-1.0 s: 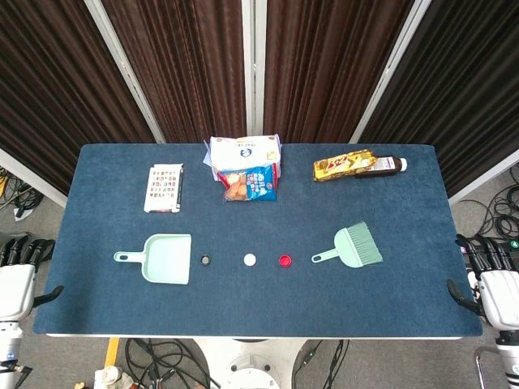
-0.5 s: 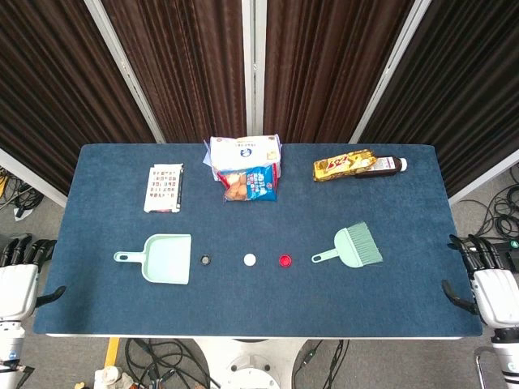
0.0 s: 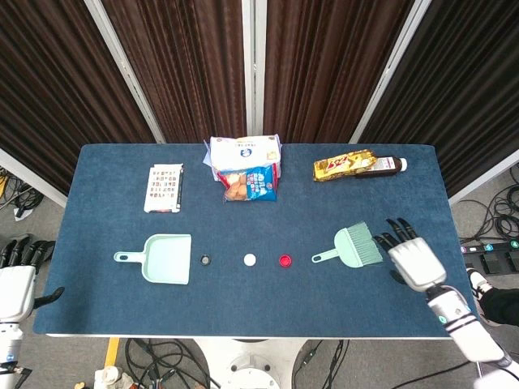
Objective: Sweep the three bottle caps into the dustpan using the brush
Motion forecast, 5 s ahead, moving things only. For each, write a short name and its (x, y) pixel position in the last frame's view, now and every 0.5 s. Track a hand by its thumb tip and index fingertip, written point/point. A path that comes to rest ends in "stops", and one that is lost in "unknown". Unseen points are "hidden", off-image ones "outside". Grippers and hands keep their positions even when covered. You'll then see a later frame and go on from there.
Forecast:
mint green dustpan: (161, 259) (161, 259) (161, 259) (161, 259) (161, 259) (161, 259) (161, 259) (161, 259) (161, 259) (163, 259) (171, 260)
mint green hand brush: (353, 247) (353, 247) (353, 247) (353, 247) (353, 246) (370, 219) (381, 203) (384, 205) (385, 207) (387, 209) (388, 211)
left robot hand: (62, 289)/(54, 242) (62, 289)/(54, 242) (63, 290)/(54, 243) (64, 292)/(54, 245) (67, 288)/(60, 241) (105, 269)/(112, 232) (130, 264)/(137, 233) (129, 271)/(138, 241) (131, 270)/(139, 242) (135, 270)/(143, 243) (143, 269)/(152, 243)
right robot hand: (392, 272)/(375, 237) (337, 261)/(324, 241) (329, 260)/(318, 243) (329, 261)/(318, 245) (330, 261)/(319, 244) (353, 233)/(344, 213) (370, 212)/(364, 191) (373, 213)/(367, 193) (375, 215)/(368, 194) (375, 217)/(370, 196) (376, 219)/(371, 198)

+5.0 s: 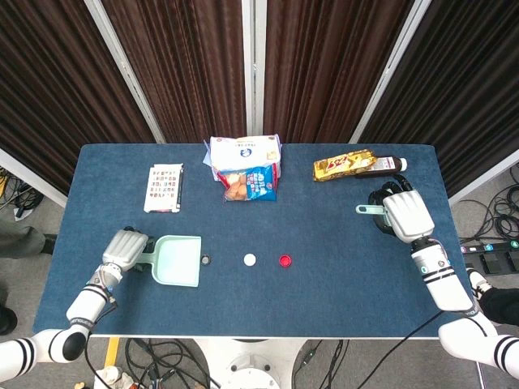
mint green dustpan: (171, 260) (191, 259) (194, 259) (196, 260) (204, 260) (217, 261) (230, 261) (238, 261) (242, 260) (239, 257) (239, 257)
mint green hand brush: (388, 211) (389, 215) (341, 243) (296, 249) (274, 254) (264, 257) (257, 257) (253, 256) (252, 254) (300, 240) (334, 250)
black bottle cap: (205, 260) (218, 259) (221, 259) (222, 259) (230, 260) (240, 261) hidden hidden (244, 271) (239, 267) (239, 267)
red bottle cap: (285, 261) (285, 261) (285, 261) hidden hidden hidden hidden hidden (254, 277) (251, 273) (251, 273)
left robot hand: (143, 269)/(152, 243) (163, 266)/(172, 241) (165, 267)/(175, 241) (167, 267)/(177, 242) (176, 267)/(186, 242) (190, 266)/(199, 241) (201, 265)/(212, 240) (211, 266)/(221, 241) (217, 265)/(226, 240) (210, 263)/(223, 233) (186, 248)/(196, 206)
right robot hand: (376, 219)/(371, 198) (377, 223)/(371, 202) (329, 251)/(323, 231) (286, 258)/(279, 237) (265, 262)/(258, 242) (252, 264)/(247, 246) (245, 264)/(240, 247) (241, 263)/(236, 247) (240, 260)/(235, 244) (291, 247)/(283, 229) (331, 257)/(313, 233)

